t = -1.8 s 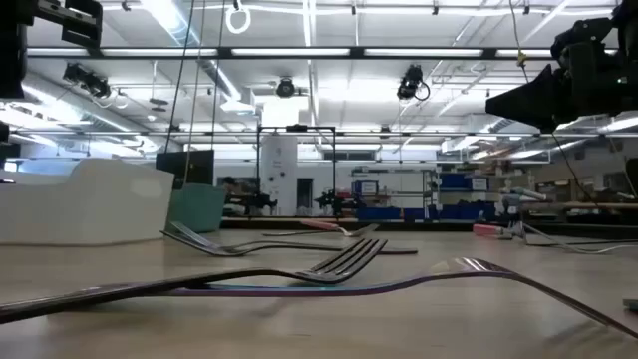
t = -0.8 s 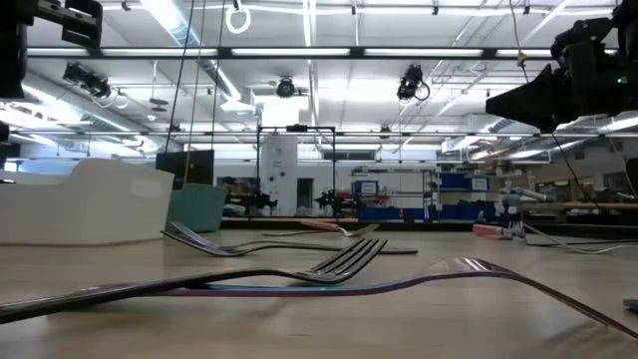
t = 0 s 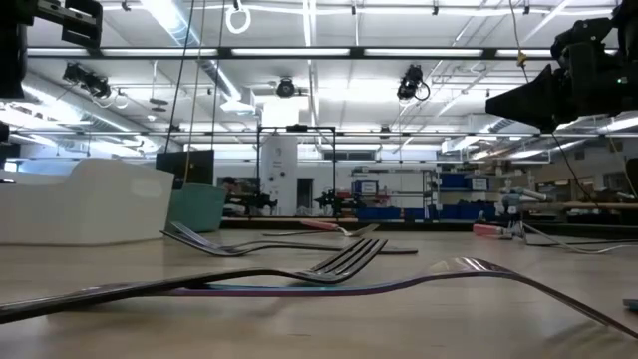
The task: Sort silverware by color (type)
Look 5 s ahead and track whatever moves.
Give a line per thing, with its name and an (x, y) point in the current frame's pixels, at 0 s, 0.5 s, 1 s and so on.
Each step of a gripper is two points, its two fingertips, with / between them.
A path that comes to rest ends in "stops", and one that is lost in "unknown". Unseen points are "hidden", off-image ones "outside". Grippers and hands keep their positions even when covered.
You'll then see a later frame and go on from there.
robot's right gripper: (486, 105)/(485, 110) (486, 105)/(485, 110) (486, 105)/(485, 110) (486, 105)/(485, 110) (486, 105)/(485, 110) (486, 105)/(485, 110) (486, 105)/(485, 110) (486, 105)/(485, 109) (485, 86)/(485, 91) (486, 78)/(486, 83) (487, 71)/(488, 77)

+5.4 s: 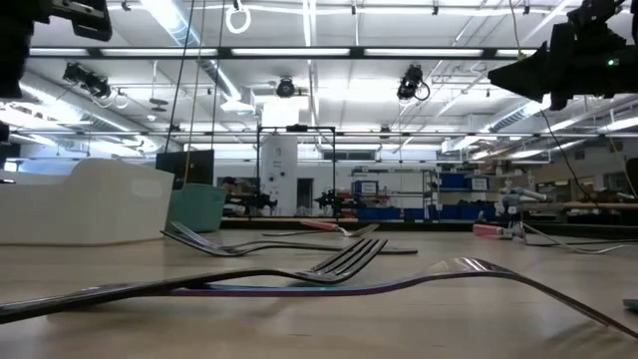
robot's left gripper: outside outside outside outside outside outside outside outside outside outside (145, 1)/outside

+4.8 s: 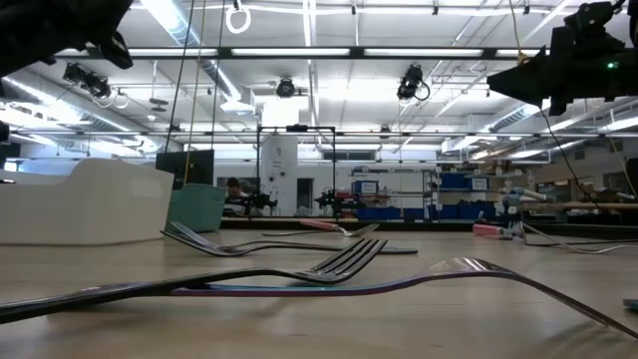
robot's left gripper: outside (154, 18)/(153, 16) (172, 30)/(162, 20) (178, 33)/(164, 16) (185, 41)/(176, 23) (217, 49)/(215, 34) (279, 64)/(284, 53) (314, 104)/(320, 96) (309, 111)/(308, 97) (305, 162)/(303, 149) (298, 184)/(295, 172)
robot's right gripper: (486, 82)/(489, 87) (486, 83)/(489, 88) (486, 83)/(489, 88) (487, 82)/(489, 87) (487, 74)/(489, 79) (489, 59)/(491, 67) (506, 26)/(510, 35) (505, 29)/(509, 39) (502, 36)/(506, 45) (502, 38)/(506, 46) (516, 18)/(520, 28)

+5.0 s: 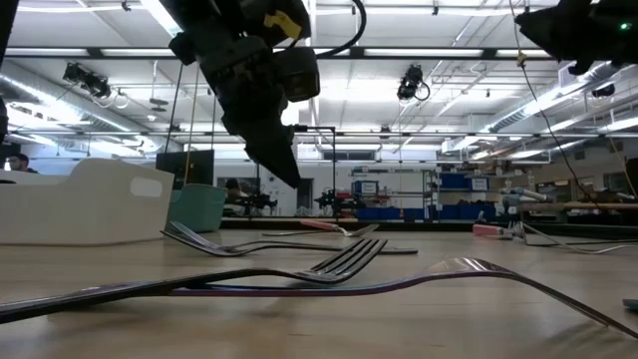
silver fork: (255, 242) (255, 242) (255, 242) (255, 242) (257, 242) (260, 241) (263, 239) (267, 237) (250, 203) (205, 143) (119, 115)
robot's left gripper: (298, 184)/(295, 172) (297, 181)/(294, 168) (297, 195)/(296, 190) (289, 239)/(288, 237) (289, 240)/(288, 238) (285, 250)/(285, 250) (277, 256)/(277, 258) (276, 253)/(276, 253) (264, 201)/(264, 201) (207, 135)/(206, 134) (104, 119)/(104, 119)
robot's right gripper: (516, 18)/(520, 28) (523, 11)/(527, 21) (514, 19)/(517, 31) (509, 25)/(512, 37) stops

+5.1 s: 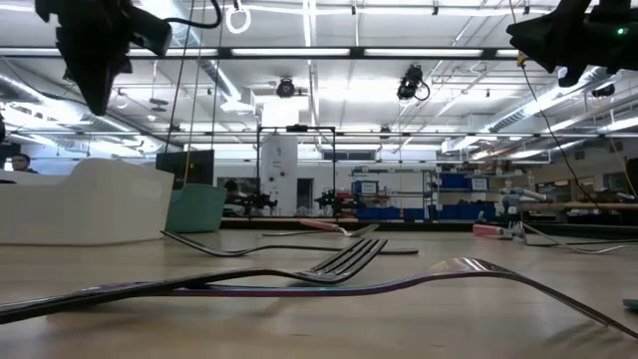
silver fork: (100, 112) (64, 124) (53, 174) (68, 179) hidden hidden hidden hidden hidden hidden hidden
robot's left gripper: (99, 114)/(99, 114) (64, 131)/(64, 130) (79, 195)/(78, 195) (107, 196)/(105, 196) (142, 171)/(141, 169) (227, 102)/(229, 95) (275, 90)/(277, 83) (261, 107)/(258, 98) (224, 120)/(220, 110) stops
robot's right gripper: (506, 30)/(509, 41) (506, 30)/(509, 41) (507, 29)/(510, 40) (508, 28)/(510, 39) (507, 26)/(509, 38) (507, 15)/(506, 29) outside/(497, 16) (458, 13)/(458, 26) (463, 53)/(466, 64) (528, 129)/(535, 140) (592, 188)/(603, 195)

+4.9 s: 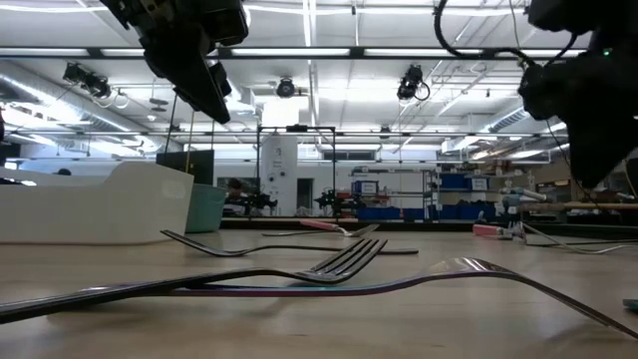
black fork: (604, 242) (608, 242) (611, 242) (607, 242) (601, 236) (520, 178) (402, 52) (382, 56) (372, 55) stops
robot's left gripper: (227, 121)/(221, 112) (228, 120)/(223, 111) (229, 120)/(223, 111) (230, 118)/(225, 110) (237, 113)/(232, 104) (272, 91)/(271, 82) (317, 68)/(319, 57) (339, 50)/(342, 40) (348, 32)/(352, 21) (348, 28)/(351, 17) (349, 23)/(349, 22)
robot's right gripper: (580, 180)/(591, 188) (607, 214)/(618, 219) (622, 245)/(632, 245) (625, 256)/(629, 255) (612, 246)/(612, 246) (520, 181)/(520, 181) (382, 37)/(383, 37) (368, 47)/(369, 47) (359, 46)/(360, 46) (355, 44)/(356, 44) (352, 45)/(354, 45)

